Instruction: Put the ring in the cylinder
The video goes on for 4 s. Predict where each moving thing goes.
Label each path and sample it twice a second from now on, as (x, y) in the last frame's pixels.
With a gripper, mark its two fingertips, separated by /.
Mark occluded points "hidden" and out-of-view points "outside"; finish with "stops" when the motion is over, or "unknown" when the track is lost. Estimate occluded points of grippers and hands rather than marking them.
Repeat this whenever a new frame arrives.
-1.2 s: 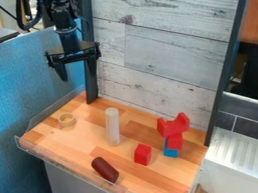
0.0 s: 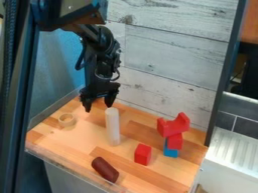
beige ring: (67, 120) (67, 120) (67, 120) (67, 120) (69, 112) (71, 103) (74, 93) (96, 93) (111, 101)
black robot gripper: (88, 112)/(109, 107) (78, 115)/(98, 109) (67, 118)/(87, 112) (57, 122)/(76, 114) (58, 116)/(77, 108) (61, 108)/(80, 99) (65, 100)/(84, 91) (86, 99)/(106, 92) (100, 106)/(121, 100)

